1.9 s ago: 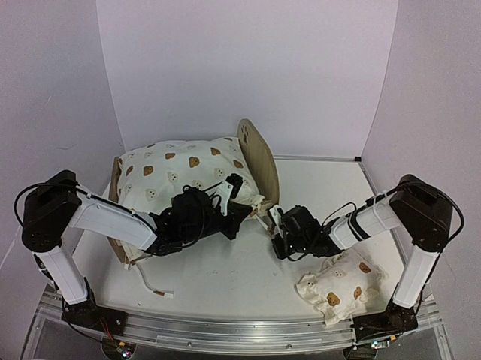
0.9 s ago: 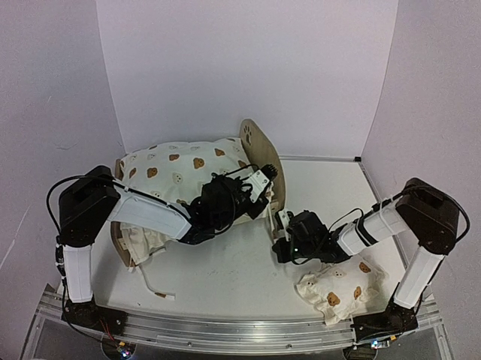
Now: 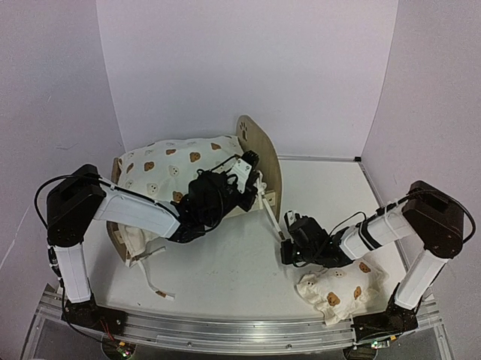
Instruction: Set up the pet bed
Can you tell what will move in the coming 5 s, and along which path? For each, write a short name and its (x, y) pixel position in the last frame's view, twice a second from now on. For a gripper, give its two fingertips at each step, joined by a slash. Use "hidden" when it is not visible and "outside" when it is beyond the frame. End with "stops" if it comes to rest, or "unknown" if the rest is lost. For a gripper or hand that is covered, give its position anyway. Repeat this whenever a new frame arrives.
wooden pet bed frame: (195, 191) (192, 194) (190, 199) (190, 199) (190, 199) (190, 200) (190, 200) (191, 200) (191, 200) (193, 198) (195, 196)
robot's left gripper: (255, 172)/(256, 172) (254, 195)/(255, 196) (265, 208)/(265, 209) (264, 213)/(265, 214) (263, 212)/(264, 212) (256, 208)/(261, 214) (263, 240)/(279, 256) (257, 251)/(278, 258) (249, 253)/(270, 261) (236, 250)/(252, 266) (162, 192)/(184, 197)
robot's right gripper: (283, 249)/(284, 249) (278, 251)/(287, 249) (272, 226)/(285, 207) (265, 225)/(270, 204) (263, 214)/(263, 213) (270, 219)/(271, 219) (279, 226)/(279, 226) (273, 228)/(274, 227) (278, 235)/(281, 234) (283, 260)/(288, 260) (280, 242)/(296, 238)

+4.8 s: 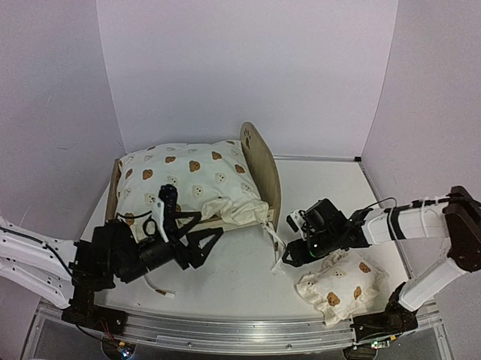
wooden pet bed frame: (195, 196) (195, 196) (195, 196) (195, 196) (195, 196) (195, 196) (195, 196) (198, 196) (218, 196) (237, 196) (256, 196)
large bear-print ruffled mattress: (192, 193) (192, 193) (192, 193) (192, 193) (193, 196) (195, 198) (195, 198) (198, 198) (218, 199) (235, 198) (252, 198)
robot's left gripper: (200, 214)/(221, 229) (146, 198)/(172, 201) (159, 218)/(184, 226) (168, 228)/(169, 229) (160, 234)/(161, 234) (153, 242)/(173, 247) (115, 168)/(141, 161) (93, 196)/(113, 186) (128, 198)/(139, 192) (152, 196)/(165, 190) (135, 199)/(148, 194)
robot's right gripper: (283, 260)/(298, 255) (240, 229)/(255, 221) (225, 213)/(236, 205) (246, 220)/(247, 220) (259, 221)/(259, 220) (260, 239)/(271, 228) (265, 166)/(296, 158) (261, 164)/(278, 159) (290, 164)/(293, 164) (329, 162)/(352, 157) (210, 197)/(231, 179)

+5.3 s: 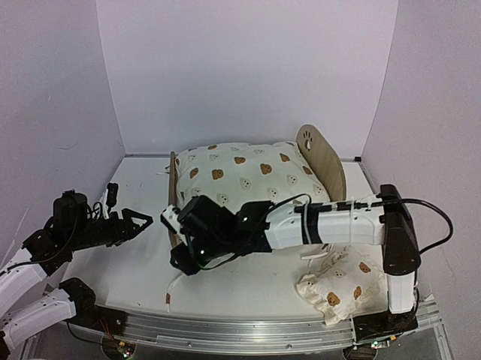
robot's left gripper: (139, 227)/(151, 220) (121, 206)/(132, 197) (130, 227)/(142, 217) (138, 242)/(147, 233) (159, 254)/(166, 252) (178, 262)/(190, 267) (192, 258)/(205, 266) (196, 252)/(197, 252) (183, 194)/(183, 195) (173, 169)/(174, 170) (184, 158)/(185, 159)
robot's right gripper: (173, 264)/(185, 254) (193, 277)/(207, 272) (188, 270)/(206, 269) (195, 262)/(195, 262) (200, 267)/(200, 267) (206, 269)/(207, 269) (207, 271)/(207, 271) (207, 269)/(207, 269) (203, 270)/(204, 270) (192, 257)/(193, 257) (189, 251)/(189, 251)

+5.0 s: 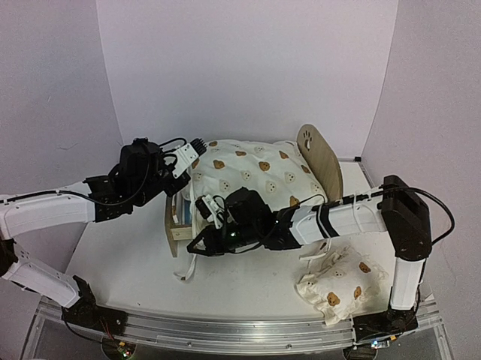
large bear-print ruffled mattress: (255, 193) (254, 193) (252, 194) (251, 195) (251, 195) (251, 195) (251, 195) (251, 195) (251, 195) (249, 195) (245, 197)
robot's left gripper: (184, 158)/(185, 159) (176, 169)/(177, 170) (170, 195)/(171, 195) (157, 209)/(175, 214) (155, 220)/(172, 220) (165, 239)/(180, 235) (178, 233)/(185, 231) (176, 194)/(180, 194) (158, 209)/(175, 208) (164, 216)/(175, 216) (160, 211)/(165, 211)
robot's right gripper: (189, 251)/(189, 251) (189, 257)/(190, 257) (190, 268)/(190, 268) (189, 272)/(189, 272) (183, 268)/(184, 268) (183, 268)/(184, 268) (183, 268)/(184, 267) (182, 267)/(183, 266) (176, 251)/(180, 250) (196, 269)/(206, 264) (203, 275)/(217, 258)

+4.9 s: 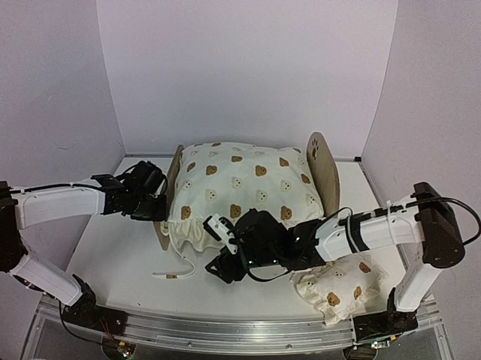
wooden pet bed frame: (249, 196) (251, 195) (254, 197) (255, 198) (255, 198) (256, 199) (256, 205) (257, 205) (256, 204) (253, 203) (239, 198)
large bear-print ruffled mattress: (245, 197) (248, 194) (250, 196) (250, 197) (250, 197) (251, 199) (251, 207) (253, 206) (252, 205) (248, 204) (236, 200)
small bear-print ruffled pillow: (342, 284) (342, 284) (342, 284) (342, 284) (342, 284) (342, 283) (340, 279) (341, 276) (341, 275) (339, 275) (336, 276)
robot's left gripper: (160, 212)/(165, 212) (158, 201)/(163, 201) (158, 199)/(163, 199) (158, 198)/(163, 198) (159, 199)/(164, 199) (160, 201)/(164, 202) (165, 216)/(170, 216) (157, 200)/(176, 198) (153, 212)/(176, 208) (170, 204)/(176, 203) (152, 208)/(157, 206)
robot's right gripper: (207, 269)/(221, 254) (195, 269)/(204, 259) (181, 252)/(189, 245) (174, 249)/(185, 242) (161, 245)/(174, 235) (176, 258)/(177, 257) (172, 283)/(172, 283) (176, 275)/(176, 274) (185, 257)/(185, 256) (187, 265)/(187, 264) (176, 263)/(177, 263)

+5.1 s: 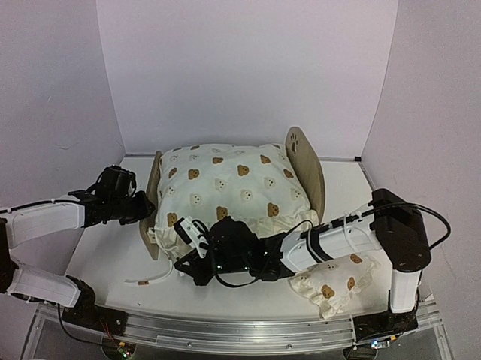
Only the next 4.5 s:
wooden pet bed frame: (234, 196) (238, 194) (245, 196) (253, 201) (260, 204) stops
large bear-print ruffled mattress: (232, 199) (235, 195) (242, 197) (250, 202) (256, 205) stops
robot's left gripper: (148, 210)/(153, 207) (149, 206)/(155, 202) (156, 198)/(167, 185) (161, 209)/(174, 196) (173, 204)/(183, 197) (160, 186)/(172, 183) (181, 240)/(186, 234) (188, 282)/(197, 274) (191, 284)/(191, 283) (189, 274)/(190, 274)
robot's right gripper: (176, 267)/(176, 266) (176, 268)/(177, 267) (177, 286)/(177, 285) (178, 254)/(179, 254) (176, 246)/(176, 246) (189, 224)/(189, 224) (180, 260)/(180, 260) (179, 296)/(179, 295) (178, 299)/(183, 291) (200, 296)/(212, 290)

